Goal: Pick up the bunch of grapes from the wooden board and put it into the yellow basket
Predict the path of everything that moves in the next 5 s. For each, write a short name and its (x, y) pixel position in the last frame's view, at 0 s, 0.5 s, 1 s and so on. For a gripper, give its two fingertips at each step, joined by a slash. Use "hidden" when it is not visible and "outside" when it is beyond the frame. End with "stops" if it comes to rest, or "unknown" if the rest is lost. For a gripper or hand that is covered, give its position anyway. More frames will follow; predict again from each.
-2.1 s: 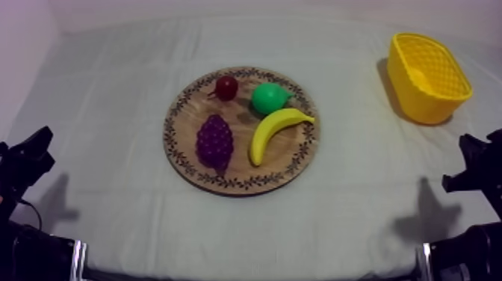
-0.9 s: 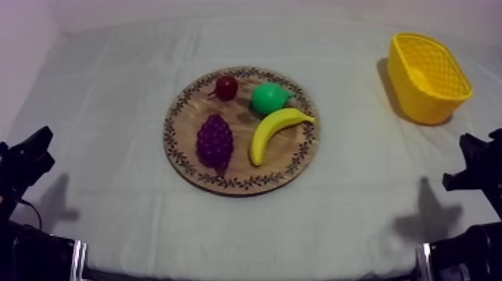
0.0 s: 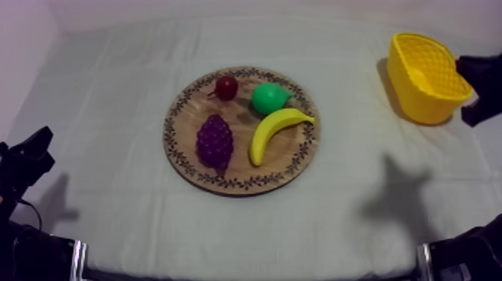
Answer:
robot's right gripper: (464, 67)/(465, 66) (419, 2)/(420, 2) outside outside (235, 33)/(235, 33) (225, 78)/(226, 78) (194, 95)/(258, 77) (194, 117)/(255, 96) (193, 139)/(247, 117) (190, 146)/(241, 124) (194, 150)/(234, 131)

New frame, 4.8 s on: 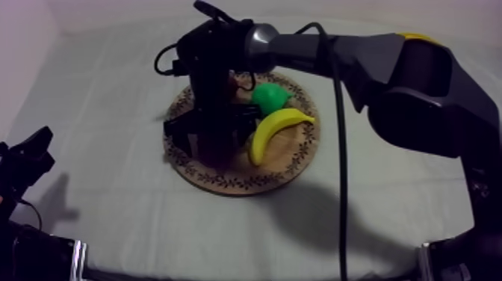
purple bunch of grapes: (216, 144) (224, 124) (260, 85) (361, 23) (445, 9) (462, 27) (451, 49) (437, 69) (426, 85) (423, 88) (423, 88)
robot's right gripper: (190, 152)/(239, 130) (200, 138)/(235, 123) (228, 90)/(266, 77) (341, 12)/(377, 9) outside (454, 17)/(481, 19) (438, 38)/(464, 41) (424, 61)/(452, 62) (427, 44)/(463, 46) (459, 42)/(492, 45) (478, 77)/outside

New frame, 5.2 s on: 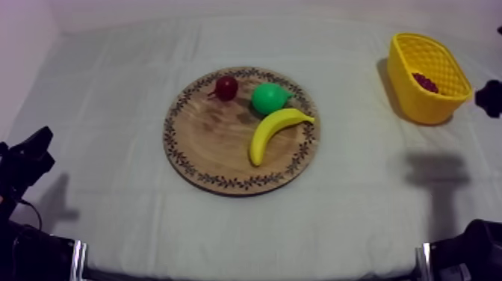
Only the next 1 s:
robot's right gripper: (482, 94)/outside (483, 136)/(496, 136) (479, 144)/(480, 144)

